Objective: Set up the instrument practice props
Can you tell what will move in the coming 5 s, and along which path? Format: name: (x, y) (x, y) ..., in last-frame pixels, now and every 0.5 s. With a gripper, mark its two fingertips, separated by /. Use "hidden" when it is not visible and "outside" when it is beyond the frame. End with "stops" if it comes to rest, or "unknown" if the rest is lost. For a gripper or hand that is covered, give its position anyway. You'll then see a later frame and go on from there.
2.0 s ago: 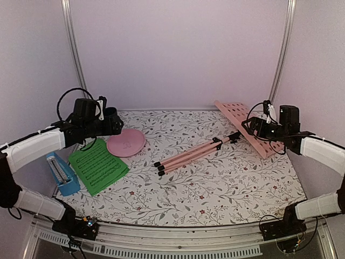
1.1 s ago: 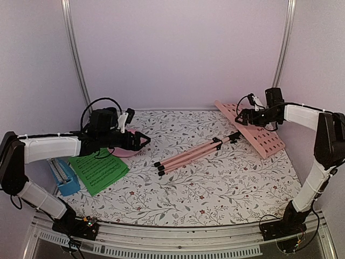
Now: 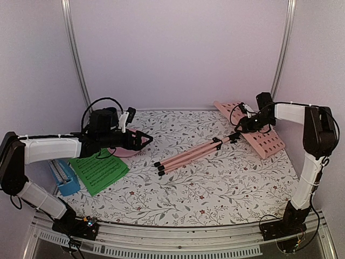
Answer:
pink music stand: (225, 139) (225, 138) (227, 135) (222, 109) (206, 85) (186, 74) (177, 70) (172, 77) (171, 77) (172, 76) (175, 74)
robot's left gripper: (140, 136)/(152, 140) (139, 138)/(152, 141) (138, 137)/(151, 140) (136, 132)/(149, 135) (135, 132)/(148, 134) (139, 135)/(146, 138) (149, 138)/(152, 141) (161, 138)/(161, 139) (166, 127)/(167, 128) (167, 124)/(172, 127) (166, 123)/(177, 130)
robot's right gripper: (235, 130)/(240, 130) (239, 129)/(239, 129) (239, 124)/(240, 124) (232, 98)/(232, 98) (212, 81)/(212, 80) (189, 68)/(189, 68) (181, 65)/(181, 65) (174, 77)/(174, 77) stops

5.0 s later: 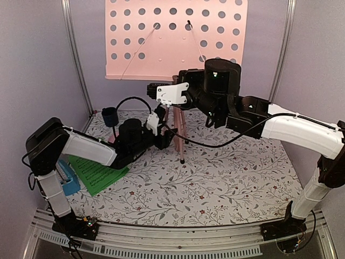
robot's left gripper: (166, 123)/(177, 130) (169, 120)/(182, 129) (167, 124)/(177, 134) (162, 121)/(169, 128) (169, 116)/(173, 120) (171, 120)/(173, 121) stops
robot's right gripper: (174, 76)/(174, 76) (179, 74)/(179, 74) (181, 74)/(181, 74) (181, 74)/(181, 74) (180, 74)/(181, 73) (175, 76)/(179, 62) (160, 73)/(179, 40) (173, 151)/(188, 131) (179, 158)/(189, 151) (178, 158)/(185, 154) (177, 151)/(182, 149)

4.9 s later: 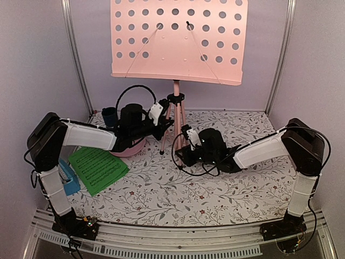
pink music stand: (178, 77) (177, 76) (178, 77) (173, 81) (172, 85) (174, 87) (171, 89) (169, 89) stops
robot's left gripper: (170, 120)/(172, 121) (170, 120)/(172, 121) (171, 123)/(173, 125) (166, 130)/(168, 132) (163, 133)/(165, 135) (163, 134)/(165, 136) (157, 136)/(159, 139) (158, 136)/(159, 138) (155, 131)/(158, 136) (141, 125)/(151, 138) (137, 138)/(144, 149)
robot's right gripper: (177, 152)/(182, 149) (180, 151)/(183, 150) (187, 157)/(190, 156) (191, 163)/(194, 162) (187, 173)/(190, 172) (186, 176)/(188, 175) (181, 183)/(183, 181) (176, 185)/(181, 181) (173, 189)/(187, 175) (201, 155)/(214, 142) (191, 149)/(199, 134)

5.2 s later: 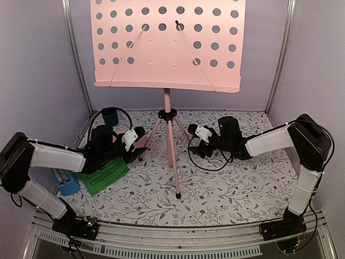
pink music stand: (168, 89) (168, 89) (175, 85) (182, 82) (179, 76) (179, 73) stops
robot's left gripper: (140, 139)/(146, 149) (148, 140)/(151, 146) (151, 141)/(152, 143) (158, 133)/(159, 135) (157, 124)/(158, 126) (156, 120)/(157, 122) (154, 117)/(159, 125) (141, 101)/(156, 114) (117, 136)/(136, 139) (111, 164)/(132, 167) (112, 165)/(128, 168)
robot's right gripper: (189, 148)/(195, 133) (186, 143)/(190, 132) (189, 139)/(189, 137) (200, 134)/(201, 131) (203, 123)/(204, 121) (204, 119)/(205, 117) (205, 122)/(210, 111) (208, 113)/(221, 97) (213, 114)/(228, 105) (204, 124)/(218, 118) (203, 126)/(217, 121)

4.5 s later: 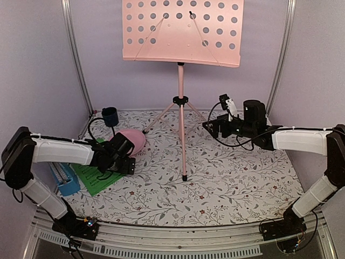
green music sheet: (99, 166) (99, 166) (99, 166) (98, 165) (96, 163) (127, 169) (163, 177) (180, 183) (180, 188) (187, 173) (192, 147)
robot's left gripper: (111, 164)/(132, 167) (112, 165)/(128, 168) (115, 165)/(128, 168) (114, 163)/(115, 163) (110, 148)/(110, 148) (146, 147)/(146, 147) (192, 178)/(192, 178) (210, 189)/(210, 189) (214, 195)/(214, 195) (202, 193)/(206, 201) (158, 152)/(174, 171)
robot's right gripper: (204, 124)/(218, 118) (203, 127)/(217, 121) (203, 128)/(217, 122) (203, 128)/(217, 122) (201, 129)/(214, 124) (204, 126)/(214, 125) (206, 146)/(214, 152) (199, 168)/(208, 175) (198, 177)/(201, 179) (202, 172)/(202, 172) (209, 149)/(209, 149)

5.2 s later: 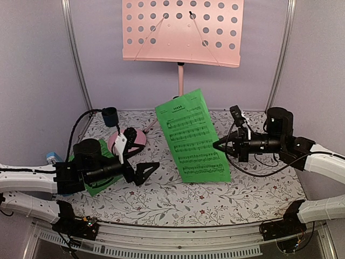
pink music stand: (181, 72) (181, 72) (181, 72) (181, 72) (181, 72) (181, 72) (181, 72) (181, 72) (185, 74) (193, 80) (198, 83)
green music sheet: (193, 138) (195, 133) (197, 134) (199, 138) (207, 139) (219, 122) (224, 111) (224, 107) (223, 103) (223, 89) (224, 70)
robot's left gripper: (145, 147)/(159, 165) (155, 142)/(164, 162) (167, 132)/(168, 138) (177, 135)/(177, 135) (178, 127)/(182, 138) (174, 147)/(184, 154) (180, 158)/(188, 162) (187, 163)/(189, 164) (191, 168)/(192, 169) (199, 182)/(201, 183) (190, 168)/(200, 177)
robot's right gripper: (214, 145)/(214, 145) (225, 140)/(225, 140) (230, 147)/(230, 146) (223, 149)/(221, 139) (222, 136)/(222, 136) (234, 115)/(234, 115) (236, 113)/(236, 113) (236, 107)/(236, 107) (234, 107)/(234, 107) (236, 90)/(236, 90) (242, 71)/(242, 71)

